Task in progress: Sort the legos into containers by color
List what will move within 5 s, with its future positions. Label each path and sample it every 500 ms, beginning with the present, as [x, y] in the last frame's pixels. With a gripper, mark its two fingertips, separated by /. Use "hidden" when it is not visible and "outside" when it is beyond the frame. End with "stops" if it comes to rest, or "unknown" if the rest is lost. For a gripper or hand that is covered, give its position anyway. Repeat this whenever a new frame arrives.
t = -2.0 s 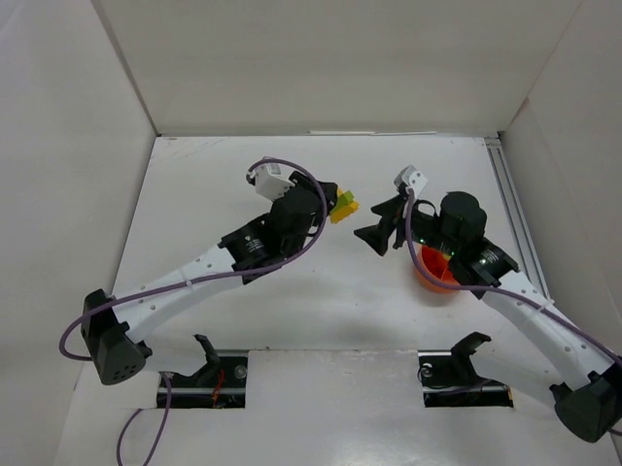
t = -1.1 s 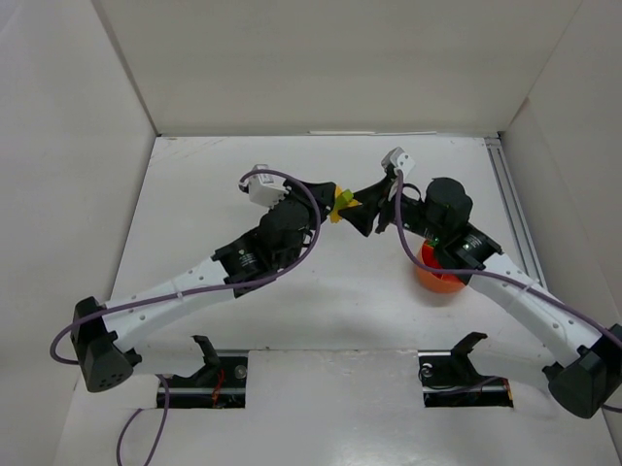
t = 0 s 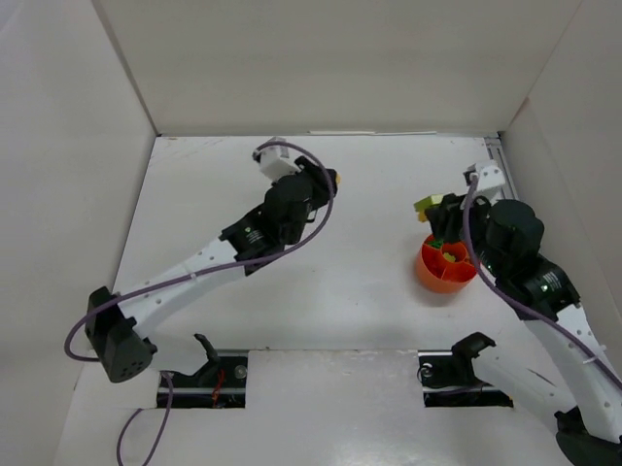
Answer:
small yellow lego brick: [334, 181] hidden hidden hidden hidden hidden [461, 278] stops
lime green lego brick: [429, 203] [538, 227] [544, 236] [545, 237] hidden hidden [386, 220] [373, 231] [369, 242] [367, 248] [338, 218]
long yellow lego brick: [431, 214] hidden hidden hidden hidden hidden [393, 227] [383, 234] [378, 246] [376, 252] [393, 240]
robot's left gripper: [324, 176]/[332, 172] [435, 242]/[444, 249] [459, 245]/[467, 252] [467, 254]/[477, 262] [460, 251]/[477, 262] [397, 212]/[427, 229] [377, 239]/[387, 272] [359, 230]/[368, 267] [363, 233]/[369, 263] [368, 250]/[369, 260] [339, 218]/[341, 228]
robot's right gripper: [427, 208]/[441, 204] [540, 224]/[557, 231] [551, 230]/[569, 238] [552, 233]/[571, 240] [552, 234]/[571, 241] [497, 218]/[514, 216] [380, 226]/[386, 215] [377, 238]/[379, 225] [371, 255]/[371, 242] [371, 256]/[371, 243] [387, 242]/[391, 229]

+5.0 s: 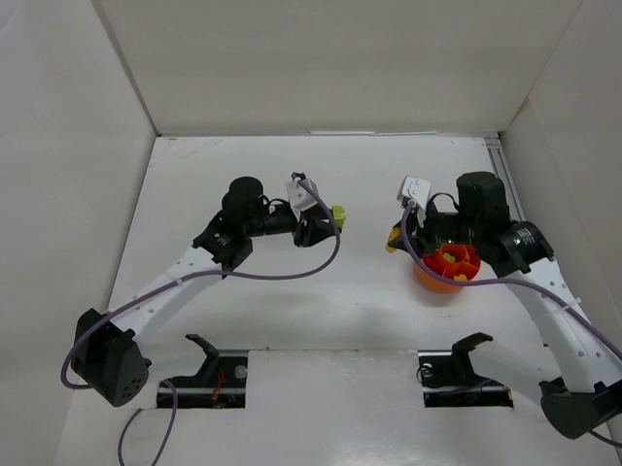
lime green lego brick: [337, 217] [335, 197] [333, 179] [337, 174] [339, 174] [341, 172] [343, 176] [345, 179] [346, 181] [371, 182] [414, 195]
long yellow lego brick: [394, 240] [420, 245] [451, 259] [462, 269] [463, 271] [464, 271] [468, 275] [467, 274] [461, 275] [456, 276] [456, 277]
robot's left gripper: [339, 218]/[341, 228] [333, 193]/[338, 200] [334, 179]/[339, 185] [340, 181]/[344, 187] [341, 178]/[346, 184] [343, 178]/[347, 183] [344, 180]/[348, 185] [346, 182]/[350, 187] [347, 183]/[351, 188] [350, 180]/[354, 185] [422, 206]/[425, 212]
robot's right gripper: [387, 242]/[391, 229] [418, 227]/[428, 219] [452, 246]/[465, 245] [458, 254]/[471, 254] [459, 257]/[472, 257] [461, 257]/[475, 258] [466, 261]/[480, 263] [468, 259]/[481, 262] [461, 261]/[474, 265] [460, 257]/[484, 265] [502, 229]/[542, 250]

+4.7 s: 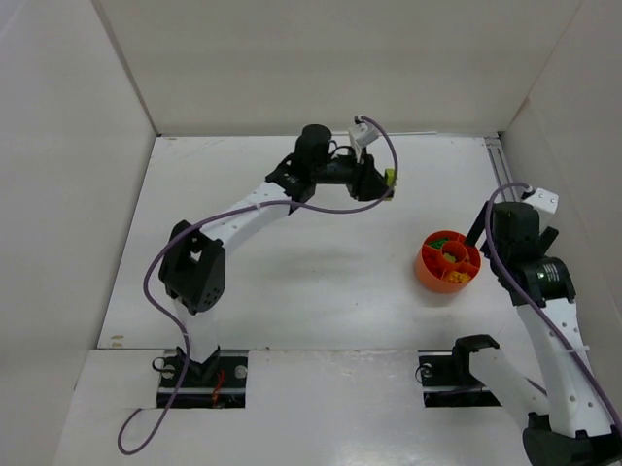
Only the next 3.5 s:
lime green lego brick: [390, 183] [433, 204] [460, 220] [462, 234] hidden hidden hidden [453, 250]
robot's left gripper: [390, 186]/[393, 192] [450, 222]/[455, 228] [452, 227]/[457, 233] [457, 237]/[463, 244] [450, 236]/[462, 249] [442, 238]/[460, 259] [396, 192]/[421, 212] [292, 192]/[327, 192]
robot's right gripper: [481, 233]/[519, 250] [518, 232]/[559, 255] [517, 235]/[559, 257] [515, 235]/[557, 256] [517, 235]/[559, 256] [516, 236]/[559, 257] [504, 232]/[546, 248] [477, 231]/[517, 239]

